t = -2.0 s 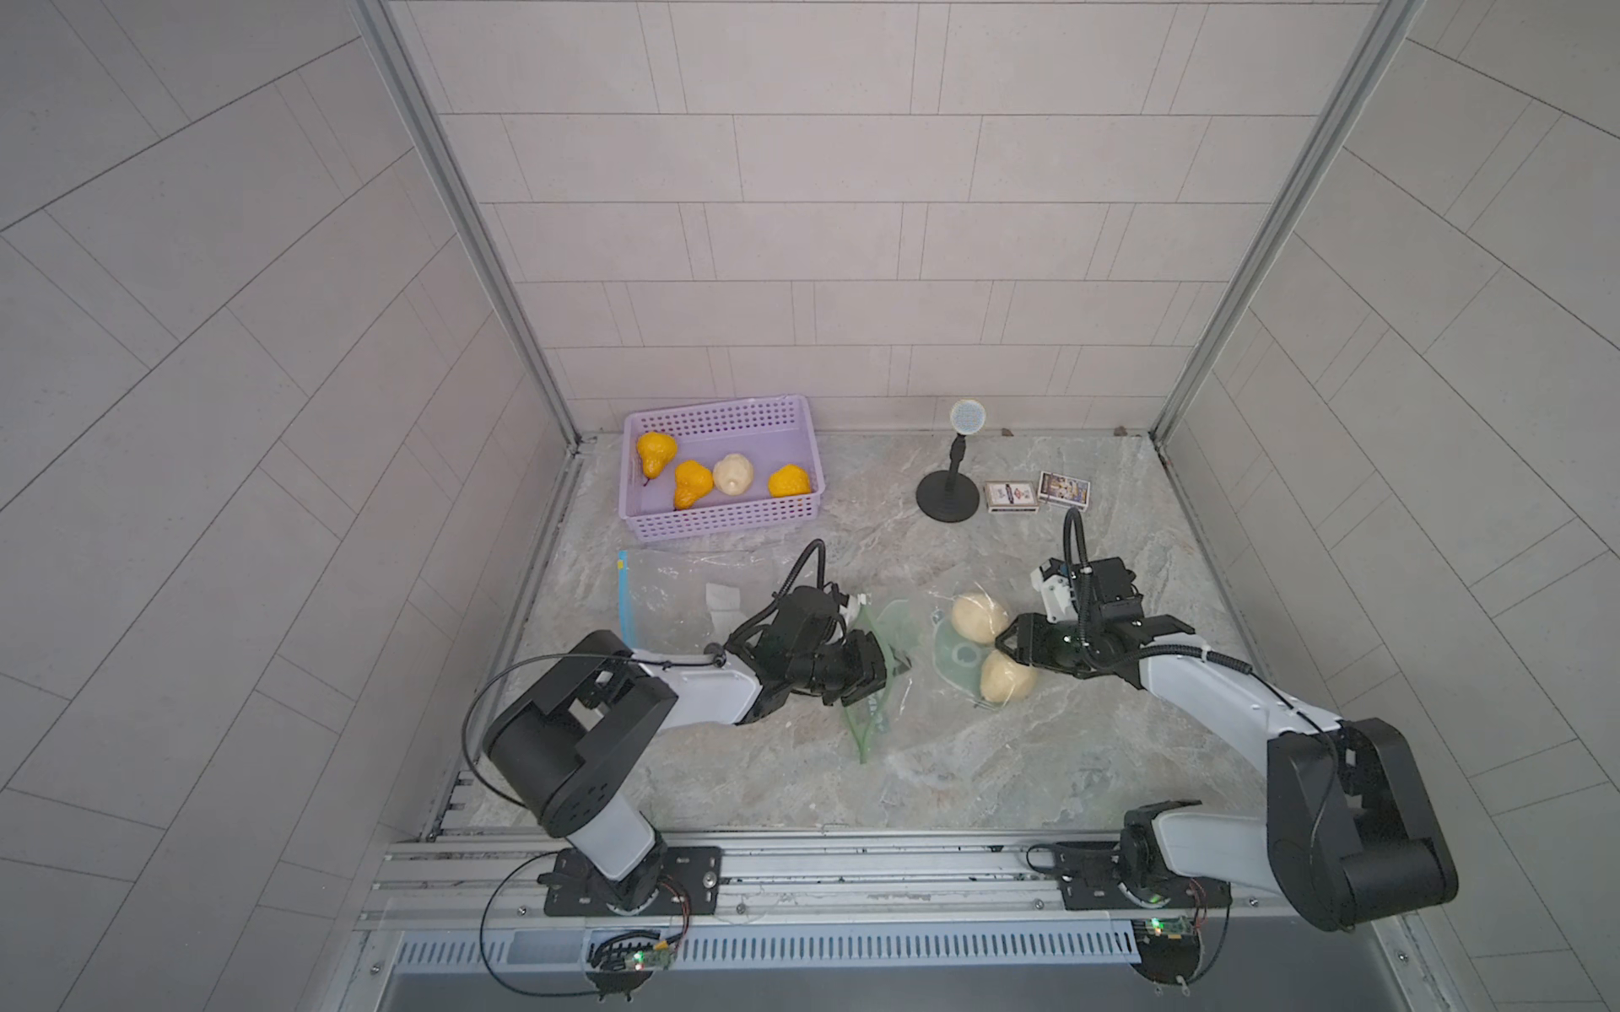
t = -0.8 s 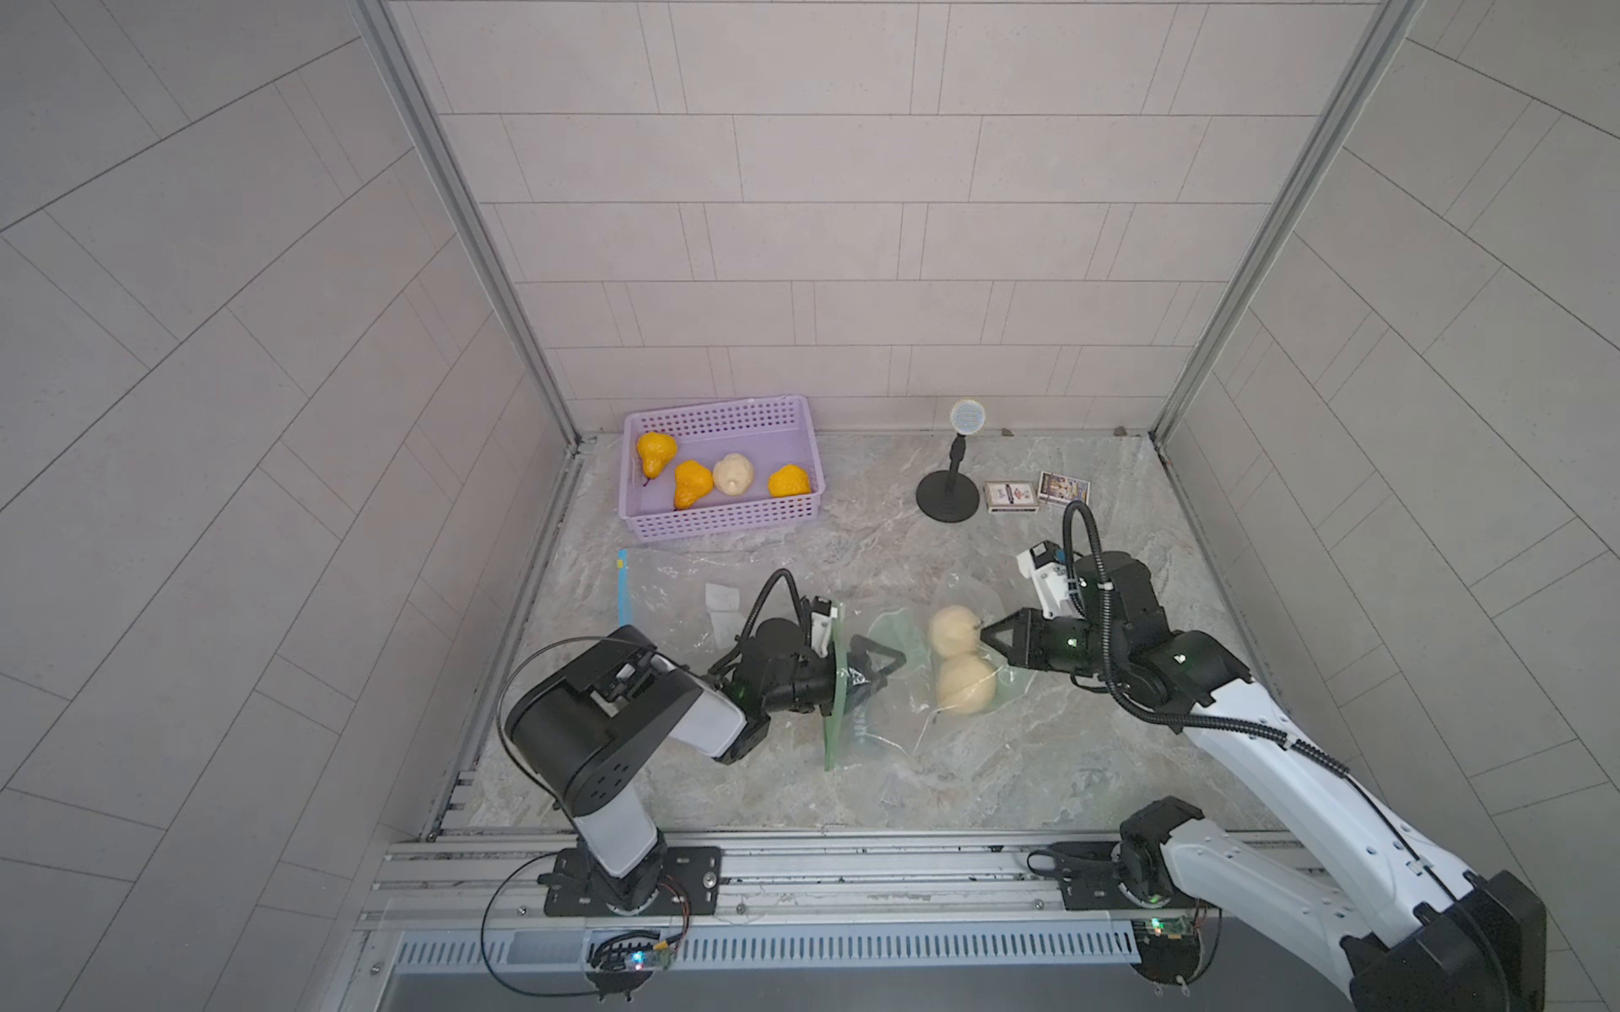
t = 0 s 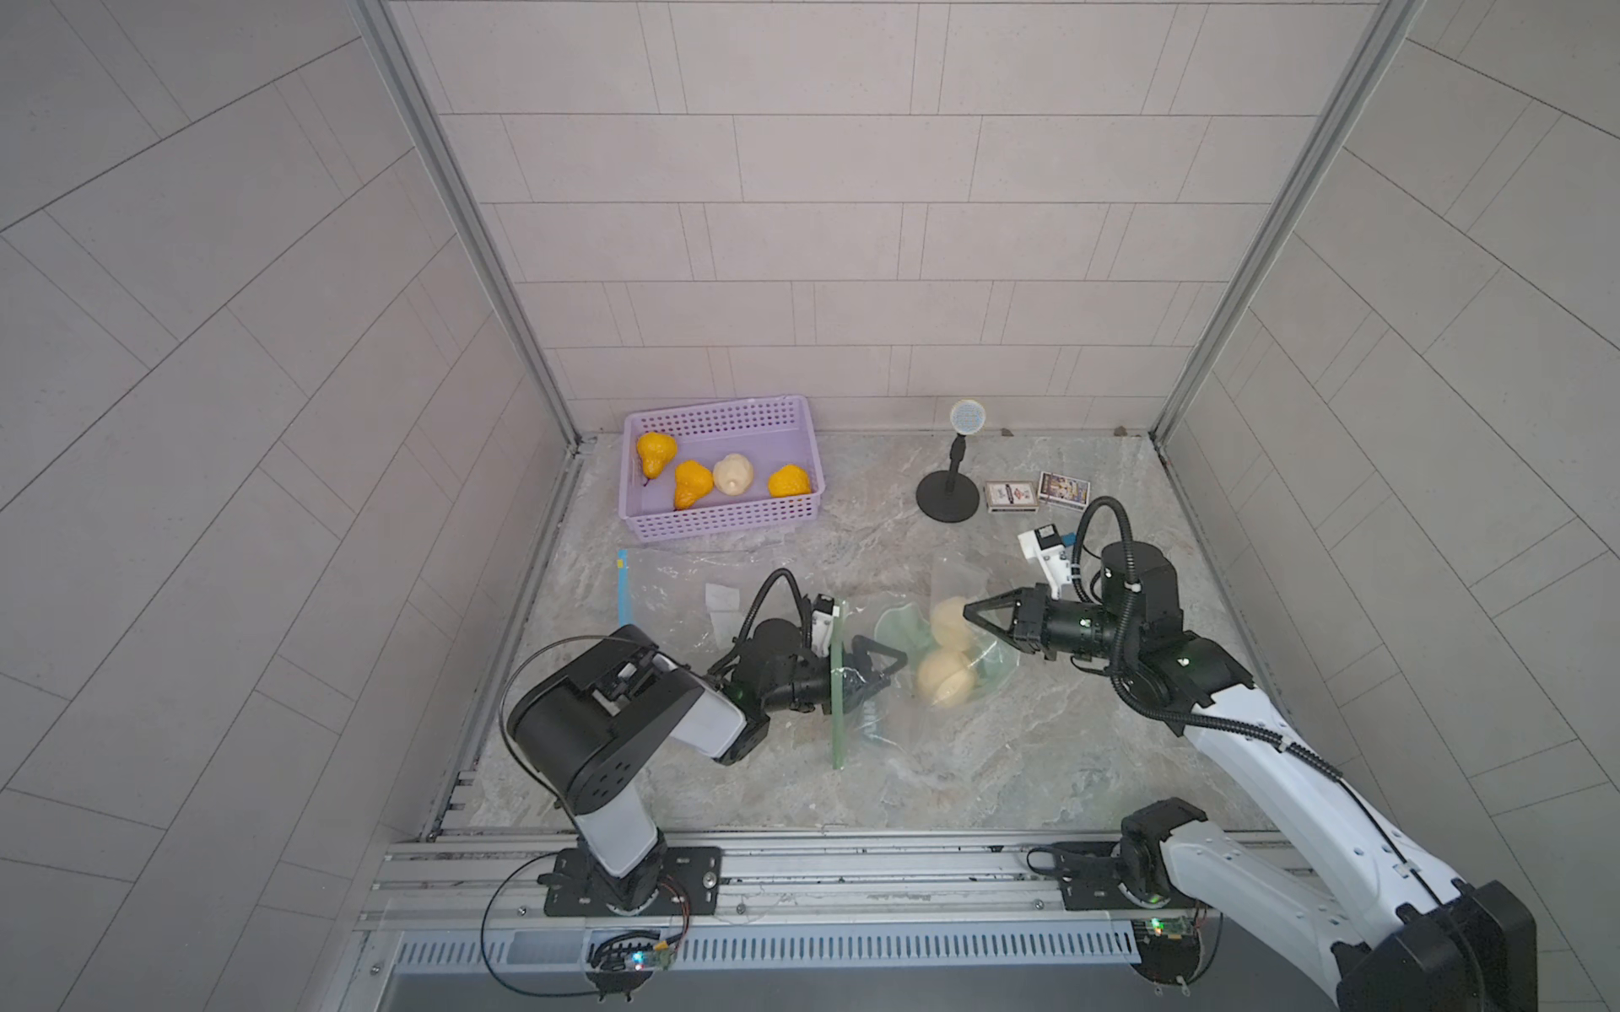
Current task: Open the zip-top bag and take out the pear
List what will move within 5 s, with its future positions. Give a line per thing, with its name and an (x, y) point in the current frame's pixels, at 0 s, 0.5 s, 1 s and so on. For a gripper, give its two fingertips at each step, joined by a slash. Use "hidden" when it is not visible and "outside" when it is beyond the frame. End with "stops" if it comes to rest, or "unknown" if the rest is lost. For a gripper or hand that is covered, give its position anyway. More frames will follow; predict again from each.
clear zip-top bag with green seal: (921, 670) (924, 691) (929, 701) (939, 715) (950, 722) (956, 723) stops
cream pear: (947, 676) (931, 708) (934, 729) (948, 742) (962, 755) (969, 758) (967, 760) (964, 768) (960, 778) (968, 779) (972, 768)
cream pear: (954, 625) (957, 663) (964, 665) (974, 662) (983, 657) (988, 658) (997, 663) (987, 666) (965, 668) (957, 661) (974, 654)
left gripper: (906, 660)/(904, 653) (906, 673)/(904, 665) (904, 678)/(901, 670) (921, 711)/(920, 703) (938, 734)/(940, 724) (948, 737)/(949, 727) (951, 735)/(955, 723) (955, 743)/(959, 730) (961, 759)/(964, 744) (955, 759)/(958, 746) (948, 755)/(950, 742)
right gripper: (962, 612)/(964, 607) (995, 627)/(997, 622) (969, 688)/(972, 681) (958, 703)/(961, 695) (957, 702)/(959, 694) (964, 706)/(967, 698) (981, 728)/(983, 720) (978, 734)/(981, 725) (964, 729)/(966, 719) (947, 707)/(949, 697) (962, 666)/(964, 658)

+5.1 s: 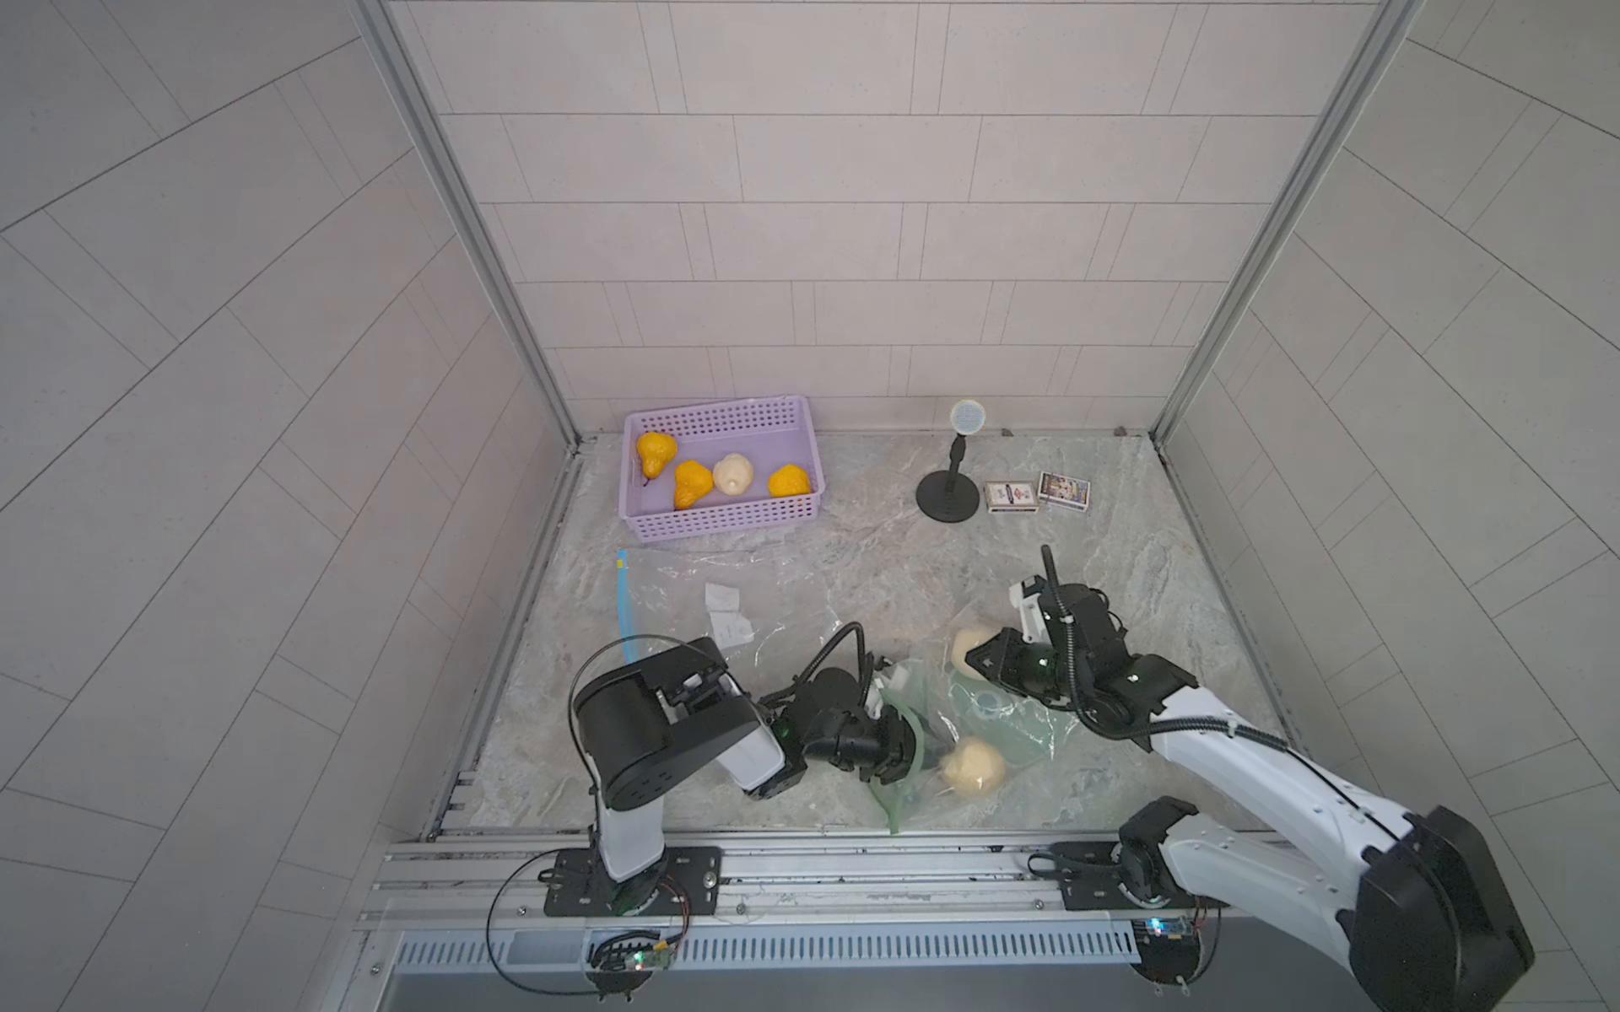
cream pear: (972, 767) (967, 771) (954, 784) (950, 789) (943, 789) (932, 784) (924, 778) (918, 765) (914, 749) stops
left gripper: (947, 754)/(949, 741) (947, 752)/(952, 739) (940, 766)/(948, 753) (937, 771)/(947, 758) (927, 781)/(947, 759) (914, 793)/(939, 764) (906, 800)/(929, 770) (909, 791)/(929, 764) (916, 777)/(931, 754) stops
right gripper: (964, 660)/(967, 653) (993, 751)/(995, 743) (976, 759)/(979, 751) (976, 741)/(979, 733) (964, 788)/(967, 781) (954, 783)/(957, 776) (948, 762)/(951, 757) (951, 756)/(953, 751) (957, 756)/(959, 751) (975, 769)/(977, 762) (976, 769)/(978, 762)

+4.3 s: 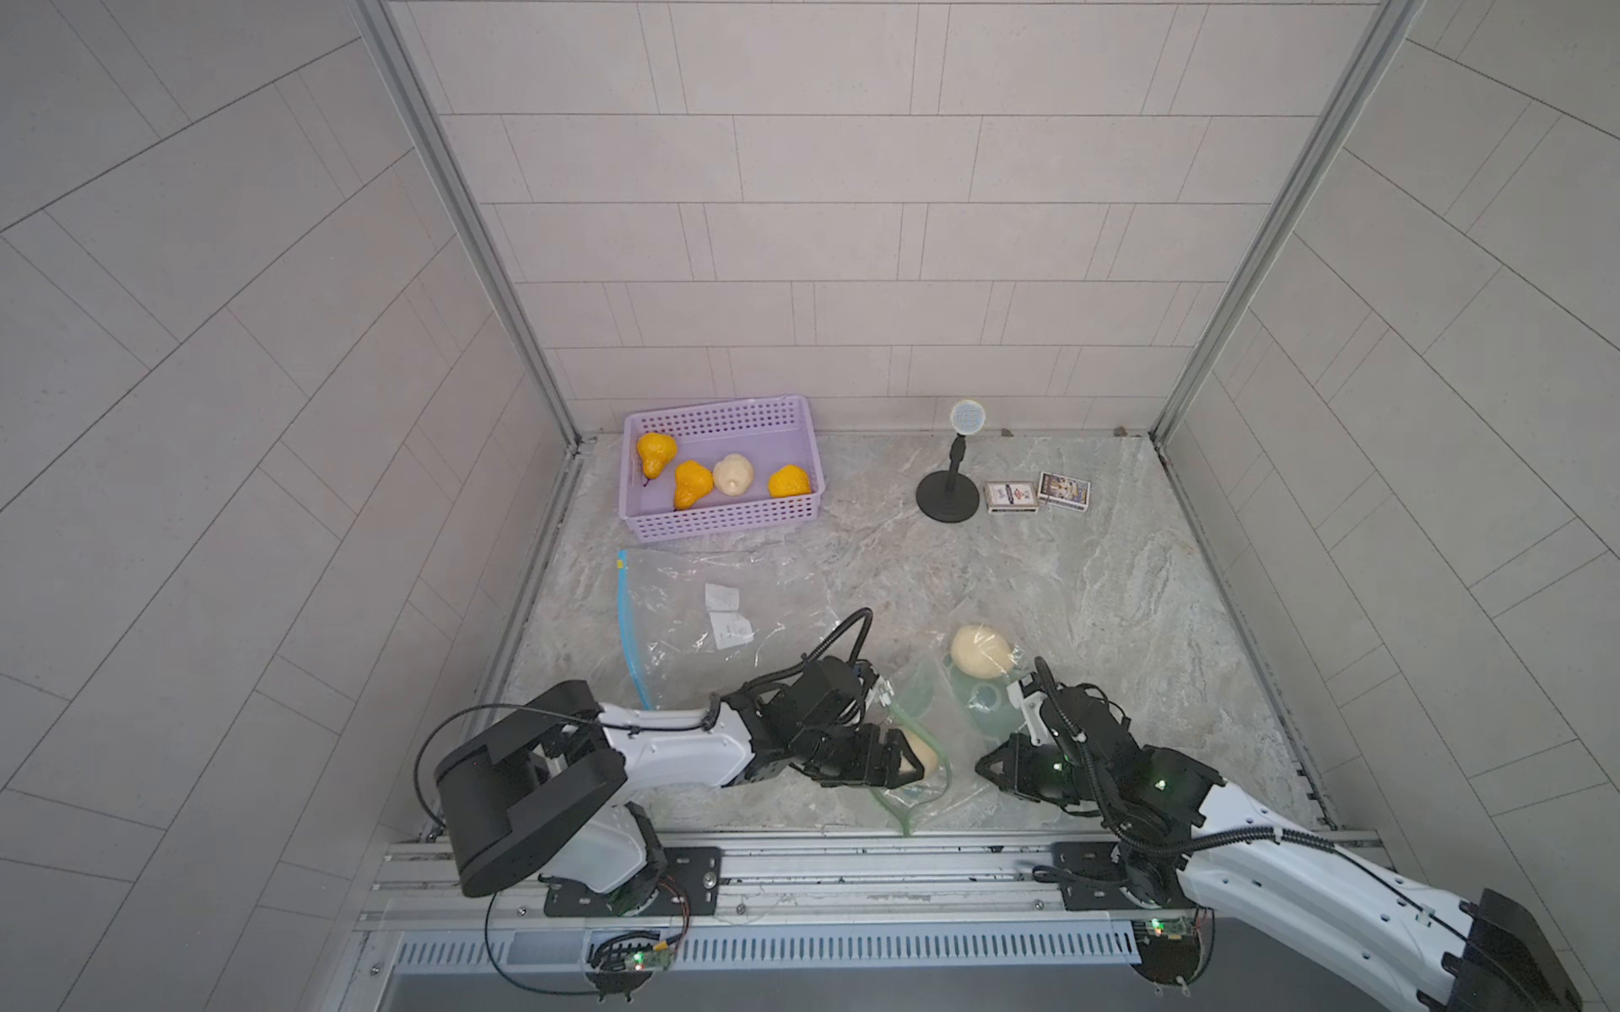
clear zip-top bag with green seal: (952, 721) (955, 720) (958, 719) (962, 716) (968, 706) (973, 695) (979, 683) (986, 679) stops
cream pear: (909, 756) (910, 748) (911, 740) (909, 731) (858, 669) (807, 607) (759, 491) (761, 439) stops
cream pear: (982, 650) (989, 650) (996, 650) (1002, 650) (1015, 643) (1028, 636) (1030, 635) (1032, 635) (1033, 635) (1032, 634) (1024, 625)
left gripper: (914, 782)/(926, 764) (915, 772)/(928, 752) (916, 762)/(930, 740) (916, 754)/(931, 731) (865, 694)/(880, 670) (813, 634)/(828, 609) (774, 491)/(765, 463) (805, 492)/(790, 469) (874, 619)/(869, 605) (914, 672)/(913, 660) (943, 650)/(940, 638)
right gripper: (975, 769)/(977, 762) (976, 769)/(978, 762) (977, 769)/(979, 762) (975, 769)/(977, 762) (978, 753)/(980, 745) (981, 737)/(984, 729) (976, 687)/(981, 680) (1017, 623)/(1026, 613) (1038, 620)/(1046, 610) (1046, 634)/(1054, 622) (1044, 637)/(1051, 627)

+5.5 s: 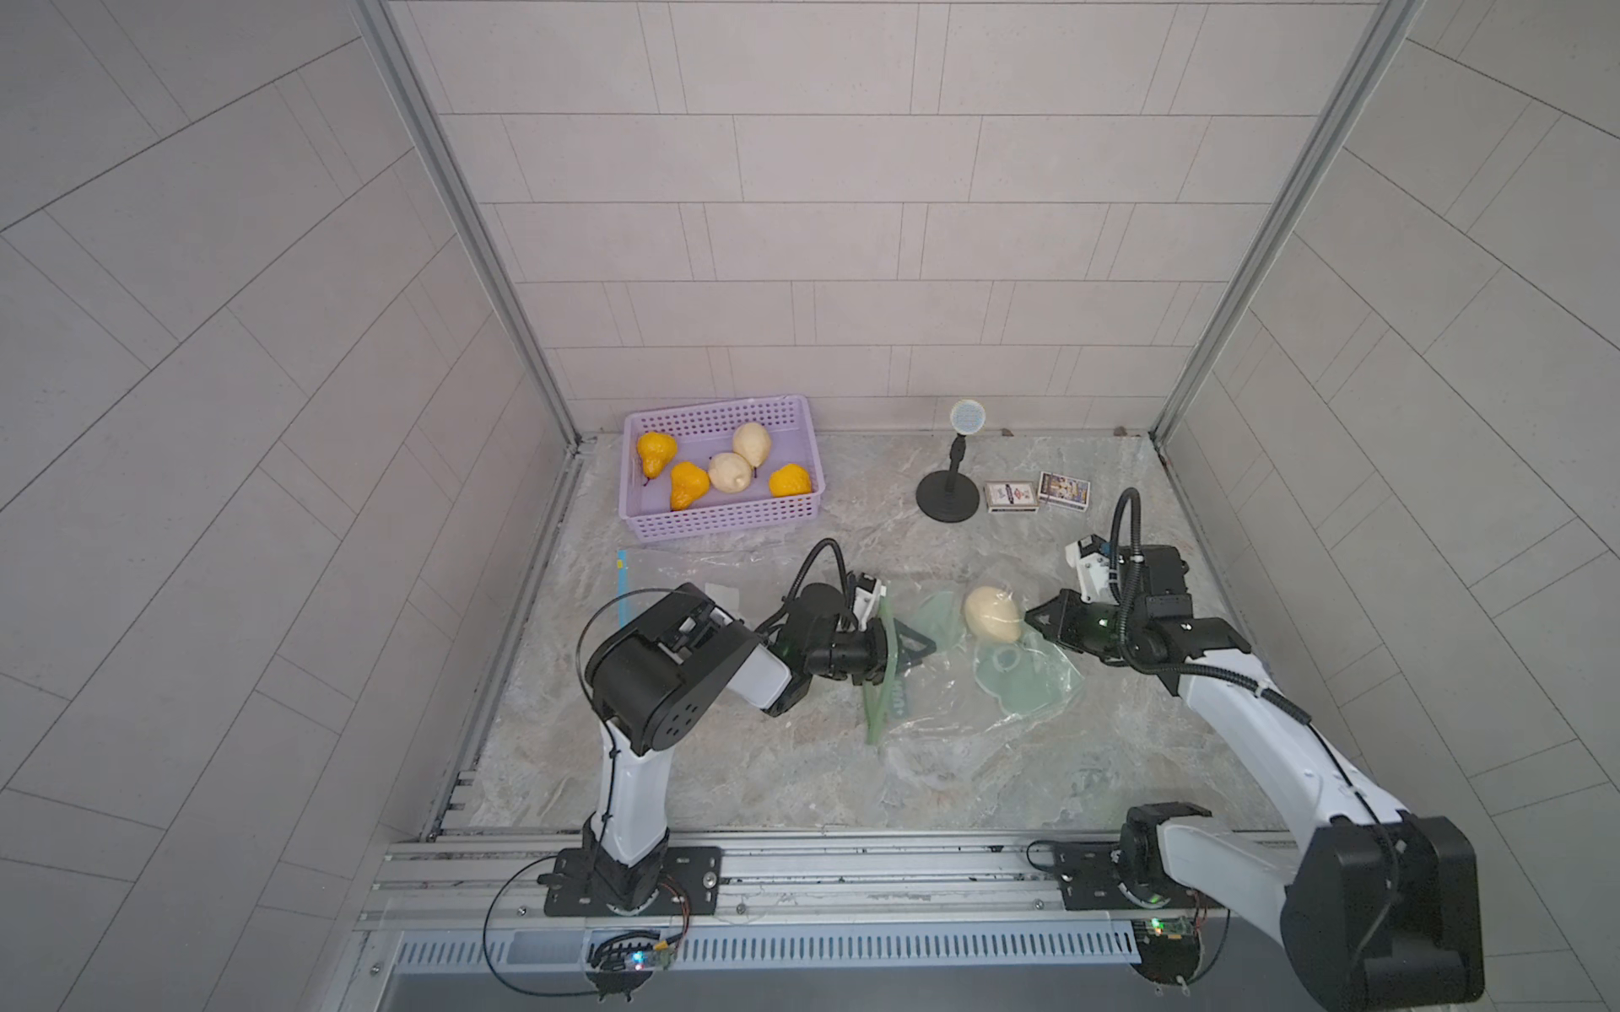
clear zip-top bag with green seal: (964, 660) (964, 653) (975, 663) (968, 684) (965, 668) (973, 669) (985, 689) (985, 696) (985, 678) stops
cream pear: (992, 615) (1002, 615) (1020, 638) (1014, 663) (1006, 623) (1015, 630) (1023, 664) (1027, 667) (987, 658) (907, 684) (926, 697)
left gripper: (937, 650)/(934, 640) (926, 632)/(924, 622) (921, 635)/(919, 625) (919, 648)/(917, 638) (919, 658)/(916, 648) (919, 660)/(916, 650) (919, 657)/(916, 647) (919, 655)/(916, 645) (918, 656)/(916, 645) (916, 659)/(916, 643) (915, 675)/(918, 654)
right gripper: (1025, 620)/(1028, 612) (1030, 627)/(1033, 620) (1048, 643)/(1050, 638) (1042, 664)/(1044, 659) (1048, 623)/(1051, 618) (1071, 637)/(1073, 631) (1081, 661)/(1084, 653) (1077, 662)/(1082, 654) (1061, 619)/(1064, 612) (1051, 625)/(1054, 620) (1026, 630)/(1030, 623)

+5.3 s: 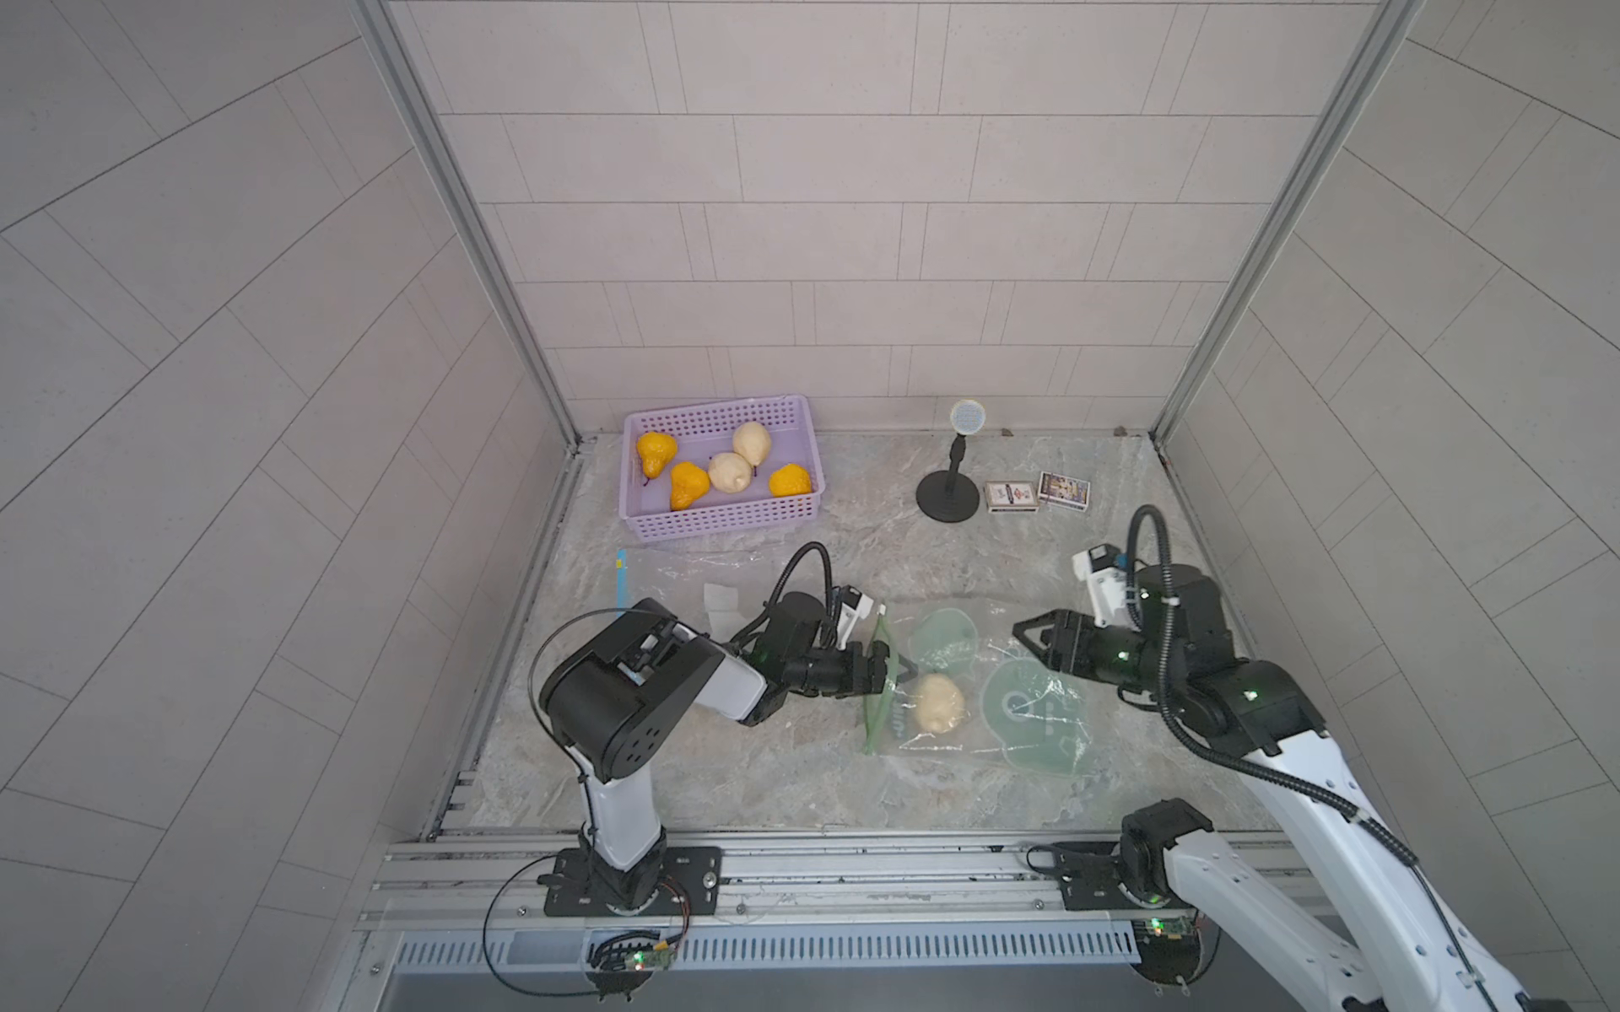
cream pear: (937, 703) (939, 701) (929, 698) (893, 692) (822, 598) (787, 493) (760, 480) stops
clear zip-top bag with blue seal: (724, 615) (724, 615) (724, 615) (724, 615) (704, 610) (697, 609) (699, 610) (693, 612) stops
left gripper: (914, 683)/(919, 660) (927, 703)/(936, 679) (931, 702)/(942, 678) (903, 689)/(913, 666) (834, 593)/(845, 573) (799, 469)/(788, 445) (729, 483)/(717, 448) (701, 540)/(687, 517) (701, 582)/(678, 579) (699, 569)/(691, 564) (698, 570)/(690, 564)
right gripper: (1012, 632)/(1018, 625) (969, 707)/(971, 700) (956, 700)/(959, 692) (974, 685)/(976, 677) (985, 642)/(989, 634) (973, 598)/(980, 590) (1015, 594)/(1016, 564) (1037, 601)/(1040, 569) (1040, 602)/(1050, 582) (1050, 595)/(1063, 567) (1050, 595)/(1063, 567)

